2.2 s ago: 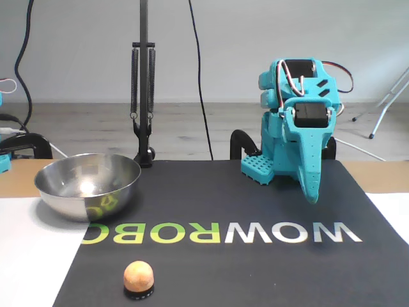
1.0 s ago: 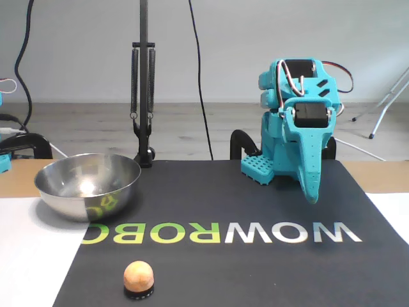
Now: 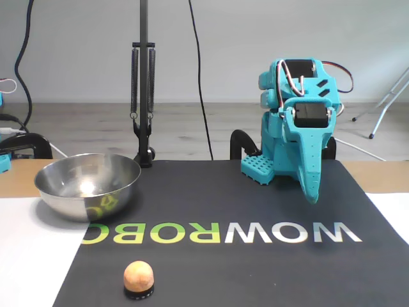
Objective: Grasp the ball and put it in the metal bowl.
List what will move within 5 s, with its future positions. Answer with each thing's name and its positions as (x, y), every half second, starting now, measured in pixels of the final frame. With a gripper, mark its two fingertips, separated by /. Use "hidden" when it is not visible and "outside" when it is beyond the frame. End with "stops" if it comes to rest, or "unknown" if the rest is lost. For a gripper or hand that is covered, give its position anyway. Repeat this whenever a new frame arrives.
gripper: (311, 200)/(311, 200) (311, 200)/(311, 200) (311, 200)/(311, 200) (314, 177)/(314, 177) (316, 147)/(316, 147) (287, 139)/(287, 139) (257, 180)/(257, 180) (217, 210)/(217, 210) (183, 226)/(183, 226) (169, 225)/(169, 225) (142, 228)/(142, 228)

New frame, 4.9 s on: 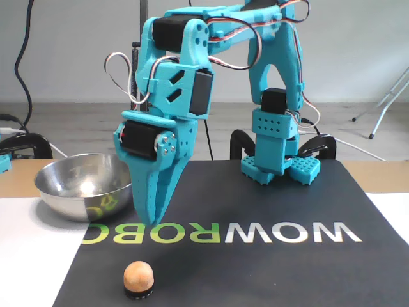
gripper: (149, 228)/(149, 228) (139, 227)/(139, 227) (140, 229)/(140, 229) (141, 241)/(141, 241) (145, 243)/(145, 243) (144, 243)/(144, 243) (146, 245)/(146, 245) (147, 247)/(147, 247) (151, 256)/(151, 256) stops

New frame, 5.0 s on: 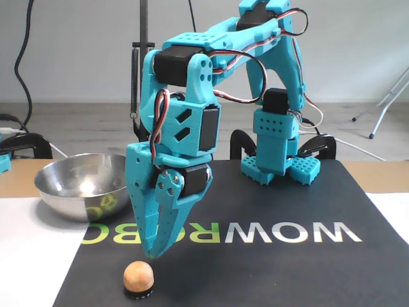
gripper: (153, 257)/(153, 257) (153, 258)/(153, 258) (155, 259)/(155, 259) (156, 260)/(156, 260) (142, 260)/(142, 260) (134, 257)/(134, 257) (126, 263)/(136, 267) (118, 270)/(133, 276) (128, 266)/(146, 272) (128, 266)/(146, 272) (112, 264)/(129, 271)

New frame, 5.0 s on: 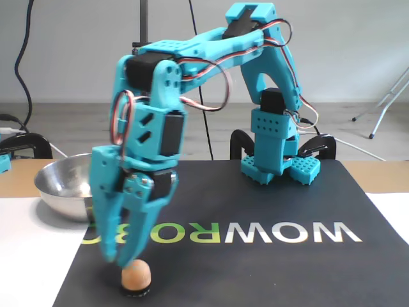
gripper: (112, 264)/(129, 271) (116, 264)/(133, 270) (122, 257)/(140, 264) (124, 259)/(149, 268) (125, 259)/(152, 268) (125, 259)/(157, 270) (125, 258)/(165, 273) (125, 258)/(165, 273) (129, 265)/(169, 280) (123, 274)/(164, 290) (124, 275)/(165, 291)

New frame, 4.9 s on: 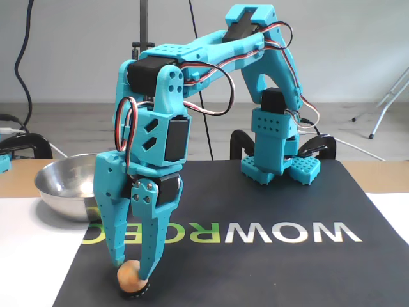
wooden ball with black base: (133, 279) (133, 279) (134, 278) (137, 275) (139, 269) (139, 255) (148, 213) (160, 173) (151, 153) (135, 146) (117, 139)
gripper: (124, 275)/(165, 291) (124, 276)/(163, 291) (124, 275)/(161, 290) (133, 262)/(168, 275) (134, 259)/(169, 272) (133, 243)/(168, 256) (142, 204)/(177, 216) (155, 162)/(191, 172) (146, 144)/(177, 153) (131, 136)/(152, 146) (116, 132)/(129, 142)

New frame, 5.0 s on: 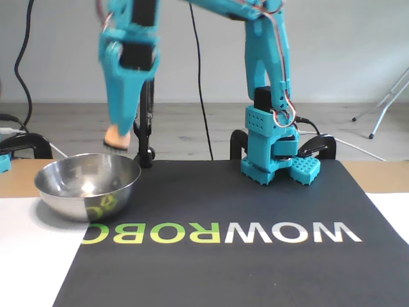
wooden ball with black base: (117, 139) (112, 157) (96, 163) (94, 164) (97, 171) (98, 174) (90, 174) (76, 174) (66, 174) stops
gripper: (116, 132)/(129, 142) (110, 147)/(117, 159) (96, 154)/(100, 166) (94, 155)/(97, 167) (97, 159)/(95, 172) (100, 165)/(90, 179) (100, 164)/(90, 179) (77, 166)/(50, 175) (73, 167)/(40, 171) stops

